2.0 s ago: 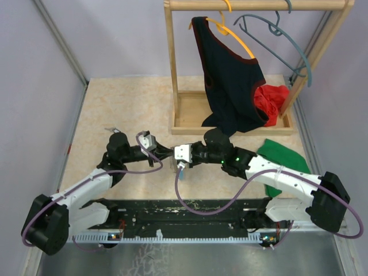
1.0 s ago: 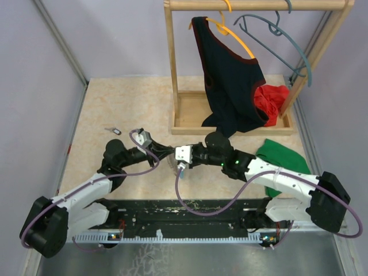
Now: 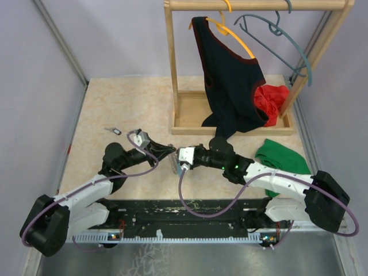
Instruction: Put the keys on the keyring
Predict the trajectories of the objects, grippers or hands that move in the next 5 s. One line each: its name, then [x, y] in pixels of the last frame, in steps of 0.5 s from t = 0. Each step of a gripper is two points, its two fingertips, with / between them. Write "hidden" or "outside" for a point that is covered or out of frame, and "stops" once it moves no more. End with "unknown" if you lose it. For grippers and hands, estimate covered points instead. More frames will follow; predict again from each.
large keyring with blue handle and keys: [175, 160] [175, 161] [176, 161] [177, 161] [178, 163] [179, 164] [180, 165] [180, 166] [177, 162] stops
robot's left gripper: [175, 149]/[175, 149] [175, 150]/[175, 150] [175, 149]/[175, 149] [171, 145]/[174, 150] [176, 147]/[178, 154] [177, 151]/[179, 155] [179, 152]/[180, 153] [178, 151]/[178, 151] stops

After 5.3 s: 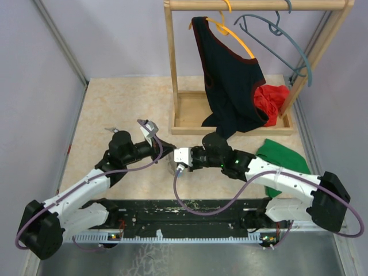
large keyring with blue handle and keys: [174, 162] [176, 163] [177, 165] [177, 169] stops
robot's left gripper: [175, 147]/[175, 147] [175, 150]/[175, 150] [177, 154]/[177, 154] [178, 159]/[178, 159] [180, 161]/[180, 161] [180, 163]/[180, 163] stops
robot's right gripper: [180, 159]/[180, 156] [186, 151]/[188, 146] [185, 155]/[187, 149] [184, 155]/[186, 149] [184, 156]/[186, 150] [182, 162]/[183, 156] [180, 164]/[181, 156] [182, 161]/[182, 160] [183, 162]/[184, 157] [187, 154]/[191, 148] [182, 152]/[186, 150]

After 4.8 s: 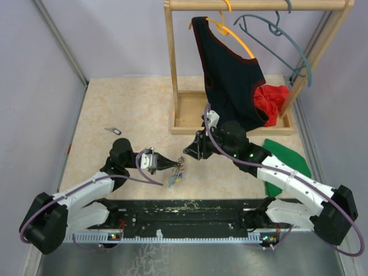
large keyring with blue handle and keys: [177, 171] [177, 171] [178, 172] [178, 173] [182, 169] [184, 161] [182, 158] [182, 159] [184, 160] [184, 160] [184, 168]
robot's left gripper: [180, 165]/[180, 165] [180, 165]/[180, 165] [180, 165]/[180, 165] [180, 165]/[180, 165] [180, 164]/[180, 166] [176, 149]/[177, 155] [170, 142]/[173, 145] [173, 138]/[175, 141] [180, 146]/[181, 151] stops
robot's right gripper: [184, 150]/[188, 147] [182, 155]/[185, 154] [181, 158]/[184, 158] [179, 158]/[182, 158] [182, 155]/[182, 155] [186, 146]/[187, 146] [184, 146]/[184, 145] [183, 146]/[183, 146] stops

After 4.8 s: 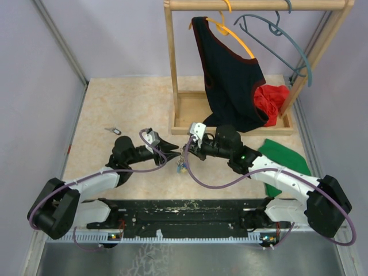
large keyring with blue handle and keys: [182, 160] [186, 174] [188, 178] [188, 178] [183, 170] [179, 163] stops
robot's left gripper: [179, 148]/[181, 153] [182, 150]/[183, 154] [183, 159]/[184, 164] [184, 171]/[185, 173] [178, 166]/[180, 168] [174, 164]/[176, 166] [175, 165]/[176, 166] [175, 165]/[177, 166] [176, 166]/[177, 167] [176, 167]/[178, 168] [175, 160]/[177, 162]
robot's right gripper: [183, 148]/[183, 147] [182, 149]/[182, 148] [188, 158]/[191, 155] [196, 185]/[199, 182] [187, 170]/[191, 167] [192, 171]/[197, 168] [192, 182]/[194, 181] [190, 178]/[194, 177] [189, 176]/[193, 175] [189, 176]/[190, 176] [193, 171]/[193, 171]

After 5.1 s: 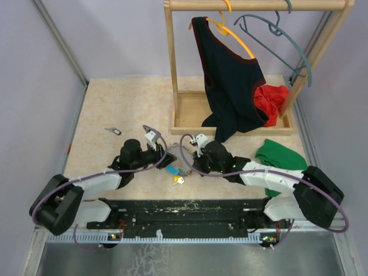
large keyring with blue handle and keys: [179, 161] [181, 158] [184, 165] [183, 169] [181, 169] [179, 164] [183, 164] [183, 164] [183, 165] [182, 166] [181, 169]
robot's left gripper: [174, 156]/[176, 157] [171, 147]/[173, 150] [177, 154]/[178, 158] [177, 157]/[178, 159] [178, 158]/[178, 158] [176, 155]/[176, 155] [180, 156]/[180, 156] [180, 156]/[180, 156] [179, 156]/[179, 156] [173, 158]/[175, 162] [177, 157]/[177, 160]
robot's right gripper: [192, 167]/[193, 167] [188, 153]/[188, 152] [179, 153]/[180, 152] [179, 154]/[179, 154] [178, 156]/[178, 155] [184, 159]/[186, 151] [181, 155]/[182, 147] [181, 157]/[181, 154] [181, 154]/[181, 153] [180, 158]/[180, 157] [180, 158]/[180, 158]

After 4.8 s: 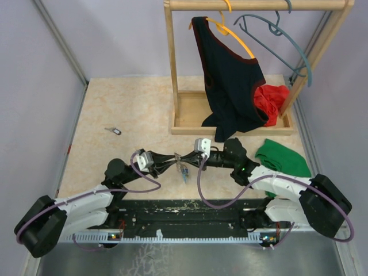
robot's left gripper: [176, 157]/[177, 160] [177, 158]/[178, 160] [177, 160]/[177, 160] [177, 160]/[177, 160] [177, 160]/[177, 160] [177, 159]/[177, 159] [177, 158]/[177, 158] [178, 158]/[178, 158] [178, 158]/[178, 158] [166, 138]/[171, 143] [130, 126]/[143, 126]
robot's right gripper: [180, 158]/[180, 158] [179, 158]/[179, 158] [179, 159]/[180, 156] [183, 156]/[185, 149] [184, 153]/[186, 148] [186, 156]/[188, 150] [180, 158]/[180, 151] [179, 160]/[179, 156] stops

